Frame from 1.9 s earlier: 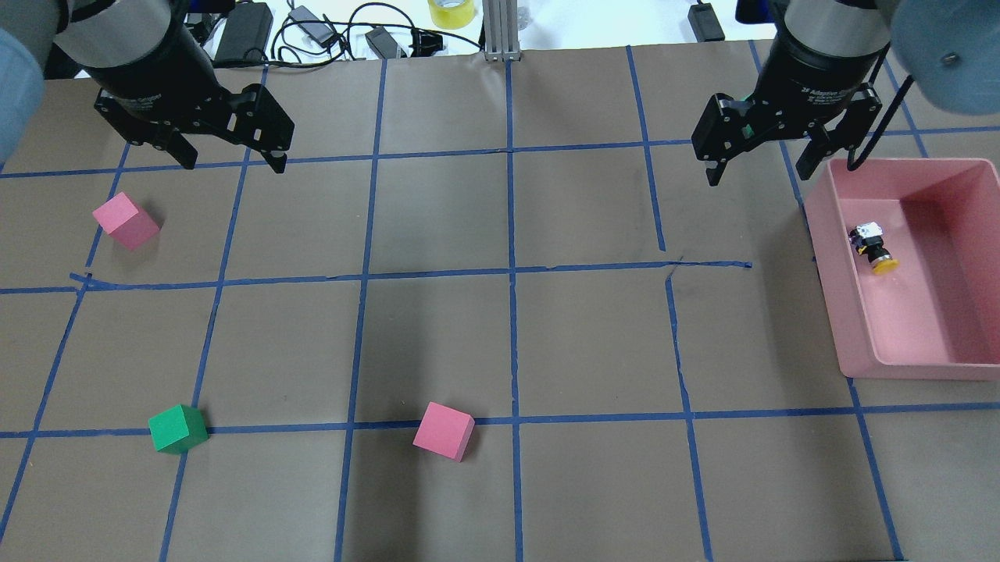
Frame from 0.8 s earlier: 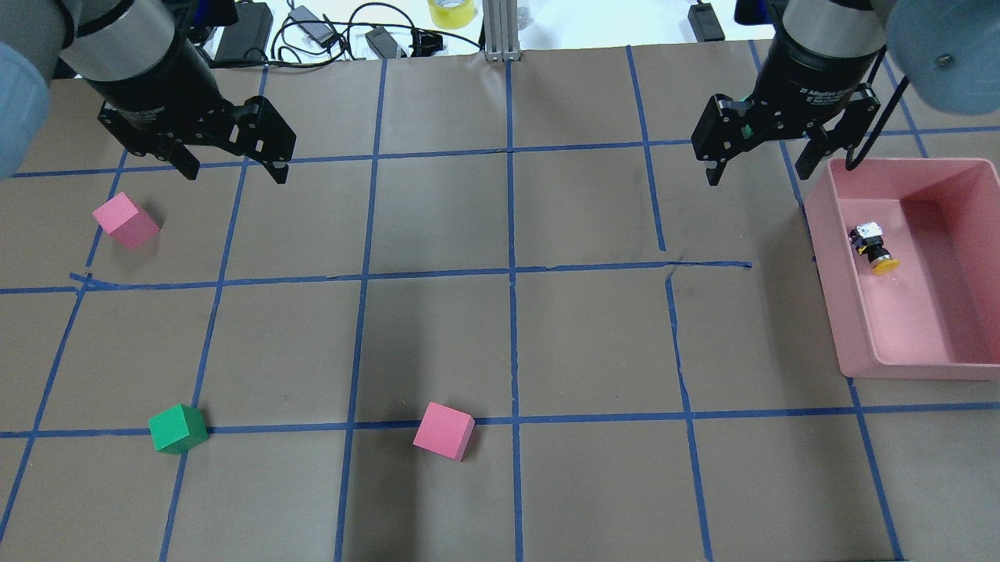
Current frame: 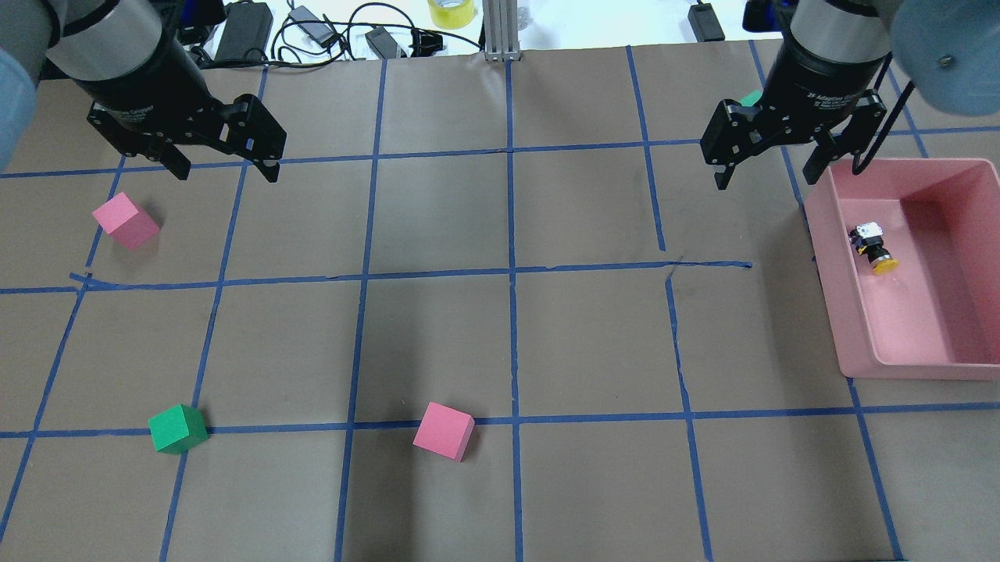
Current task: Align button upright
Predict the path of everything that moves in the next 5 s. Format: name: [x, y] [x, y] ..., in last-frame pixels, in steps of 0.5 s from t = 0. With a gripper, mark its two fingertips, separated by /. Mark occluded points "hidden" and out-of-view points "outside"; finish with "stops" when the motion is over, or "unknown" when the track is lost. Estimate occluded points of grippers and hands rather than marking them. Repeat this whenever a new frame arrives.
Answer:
yellow-capped black push button: [873, 247] [873, 247] [873, 247] [873, 247] [873, 247] [873, 246] [849, 203] [826, 160] [686, 142] [569, 175] [509, 198]
robot's right gripper: [724, 183]/[806, 178] [817, 187]/[890, 184] [873, 209]/[939, 209] [878, 228]/[941, 232] [870, 254]/[930, 259] [870, 266]/[910, 269] [906, 238]/[932, 241] [861, 168]/[889, 169] [683, 159]/[708, 162] [564, 192]/[586, 197] [507, 213]/[528, 220]

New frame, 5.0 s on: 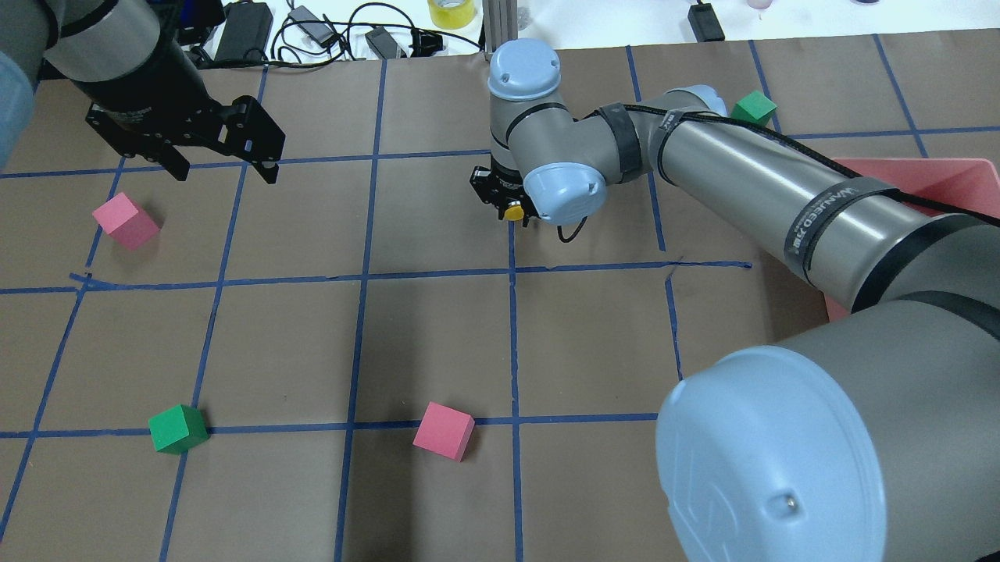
yellow-capped black push button: [509, 198] [503, 206] [497, 214] stops
robot's left gripper: [189, 175]/[271, 176] [189, 175]/[271, 176] [190, 179]/[272, 181] [191, 186]/[273, 188] [191, 189]/[272, 190] [193, 193]/[273, 194] [195, 196]/[275, 196] [245, 222]/[316, 219] [326, 231]/[389, 223] [387, 215]/[445, 208] [425, 202]/[479, 194]
robot's right gripper: [508, 213]/[528, 219] [492, 228]/[512, 234] [476, 204]/[524, 219] [528, 174]/[588, 182] [660, 158]/[735, 162] [669, 160]/[752, 168] [669, 171]/[751, 176] [698, 175]/[784, 172] [701, 177]/[786, 172] stops

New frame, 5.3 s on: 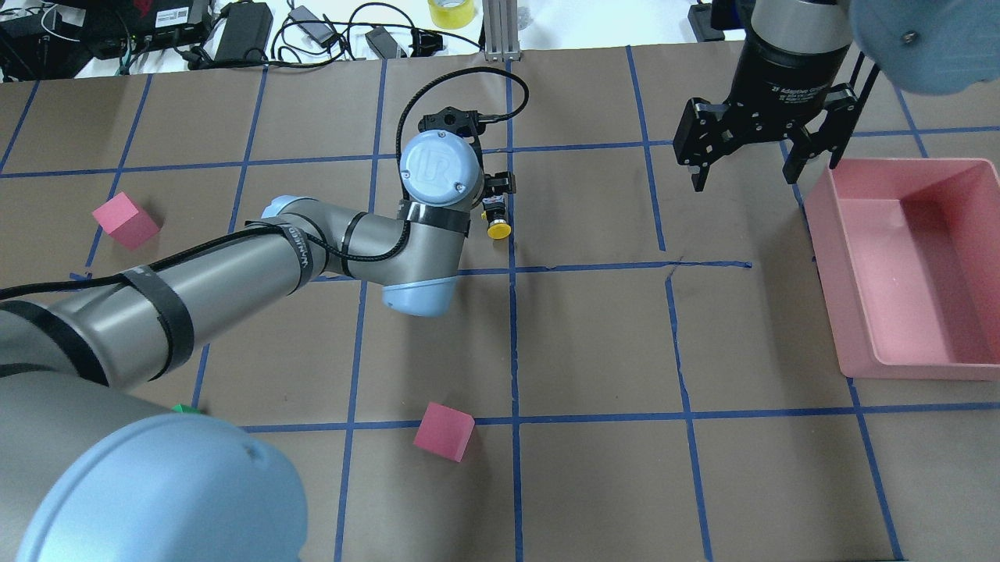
yellow-capped black push button: [497, 214] [497, 214] [498, 215] hidden hidden hidden hidden hidden [500, 220] [511, 237] [511, 245]
robot's left gripper: [443, 193]/[496, 187] [456, 188]/[507, 183] [462, 190]/[509, 186] [468, 208]/[515, 203] [475, 225]/[523, 216] [483, 233]/[530, 224] [490, 221]/[512, 218] [487, 206]/[510, 202] [484, 229]/[508, 225] [504, 245]/[527, 234] [506, 255]/[527, 241]

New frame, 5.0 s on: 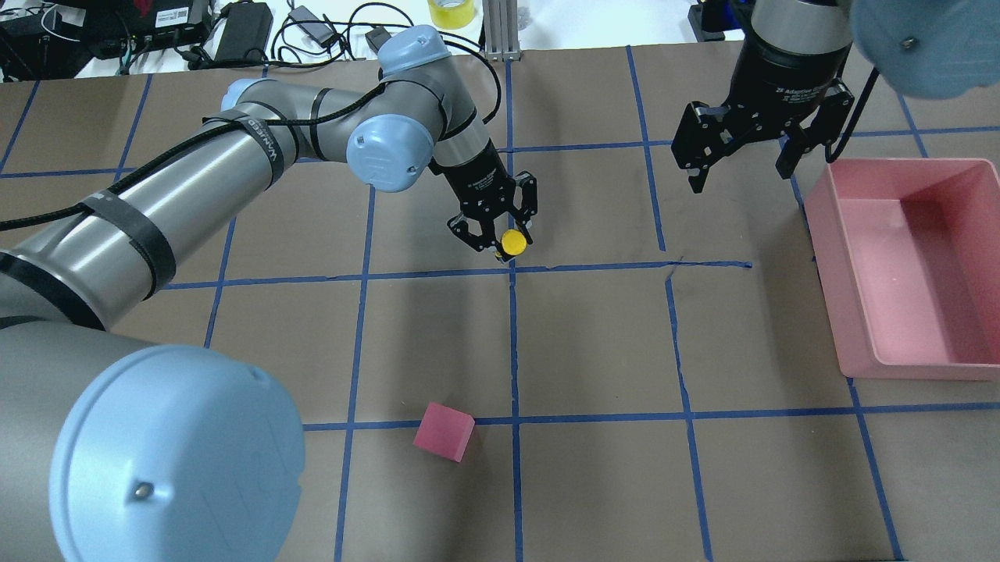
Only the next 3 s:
robot's left gripper: [506, 255]/[527, 241] [512, 255]/[531, 240] [505, 256]/[529, 237] [440, 233]/[488, 198] [310, 218]/[381, 203] [258, 206]/[336, 202] [240, 205]/[320, 204]

